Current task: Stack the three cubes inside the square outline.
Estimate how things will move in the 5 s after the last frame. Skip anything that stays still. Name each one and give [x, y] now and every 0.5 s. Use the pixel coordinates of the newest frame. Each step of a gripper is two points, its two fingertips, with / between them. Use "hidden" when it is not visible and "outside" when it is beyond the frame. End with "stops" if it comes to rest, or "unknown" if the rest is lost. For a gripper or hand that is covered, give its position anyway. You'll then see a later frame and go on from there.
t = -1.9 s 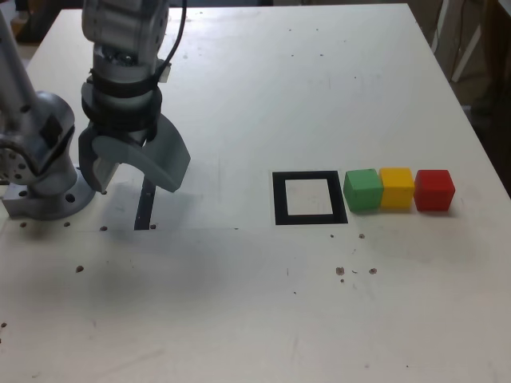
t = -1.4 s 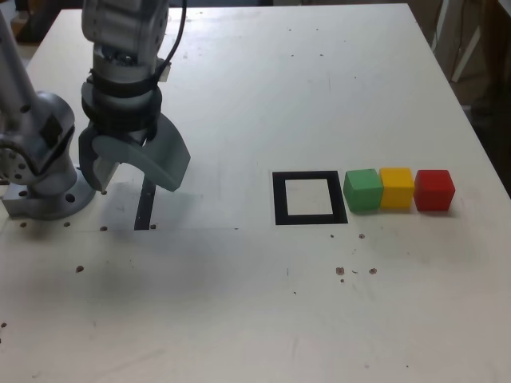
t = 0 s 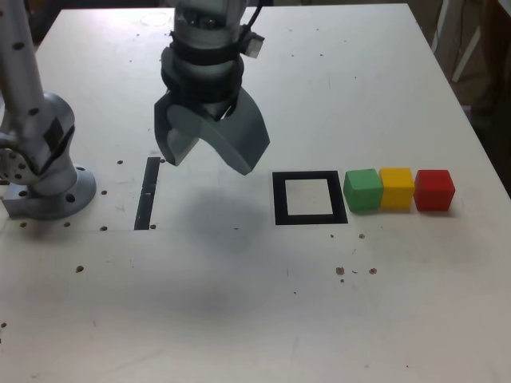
gripper: [252, 187]/[188, 155] [322, 180]/[256, 146] [389, 174]/[326, 132] [420, 165]/[370, 114] [445, 177]/[405, 120] [459, 191]/[423, 132] [466, 207]/[431, 148] [468, 217]/[435, 160] [470, 218]/[439, 166] [459, 201]/[440, 172] [456, 197]/[441, 173]

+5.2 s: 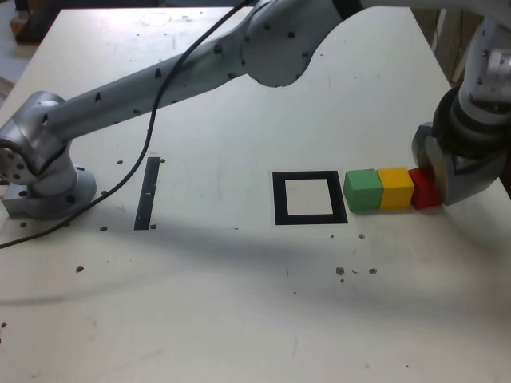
red cube: [430, 188] [431, 172] [400, 133] [325, 131] [299, 147] [295, 162] [303, 179] [306, 184] [307, 189] stops
gripper: [456, 197]/[442, 174] [466, 177]/[452, 154] [428, 114]/[408, 93] [352, 121]/[327, 107] [313, 136]/[289, 128] [305, 152]/[282, 145] [312, 169]/[290, 162] [316, 171]/[294, 164] [347, 183]/[288, 163] [363, 143]/[300, 117] [414, 132]/[354, 92]

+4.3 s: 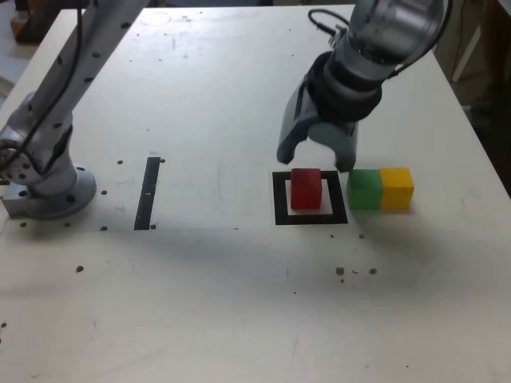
yellow cube: [396, 188] [396, 188] [396, 188] [396, 188] [396, 188] [396, 188] [396, 188] [393, 187] [394, 178] [394, 156] [351, 119]
gripper: [349, 175]/[289, 153] [386, 128]/[325, 94] [428, 150]/[379, 101] [422, 183]/[395, 124] [426, 211]/[402, 149] [427, 222]/[404, 166] [427, 216]/[407, 176] [414, 201]/[405, 182] [413, 196]/[405, 177] [427, 166]/[416, 148] [372, 113]/[355, 98]

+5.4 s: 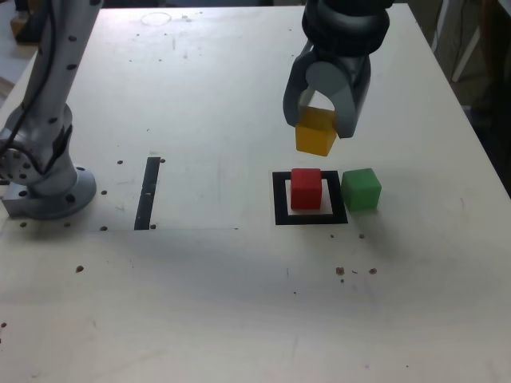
yellow cube: [316, 132] [305, 146] [303, 159] [309, 164] stops
gripper: [334, 130]/[312, 121] [309, 141]/[287, 135] [309, 158]/[287, 152] [357, 170]/[292, 152] [360, 151]/[294, 131] [408, 113]/[347, 78] [429, 158]/[390, 107] [397, 198]/[372, 144] [386, 224]/[364, 169] [382, 203]/[371, 180] [381, 204]/[372, 185]

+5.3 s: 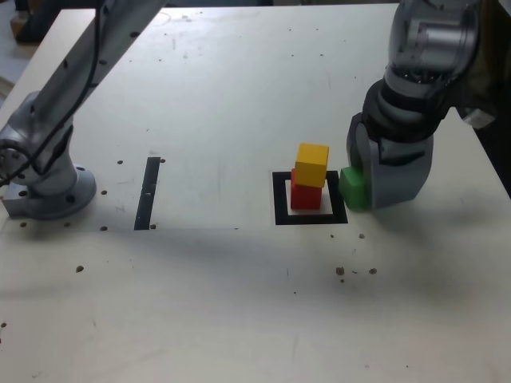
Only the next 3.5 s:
green cube: [358, 188] [349, 127] [320, 117] [310, 125] [313, 133] [312, 140] stops
gripper: [383, 202]/[374, 184] [395, 139]/[384, 120] [347, 132]/[338, 113] [339, 146]/[332, 126] [349, 171]/[332, 127] [351, 185]/[329, 125] [349, 134]/[311, 79] [304, 115]/[242, 78]

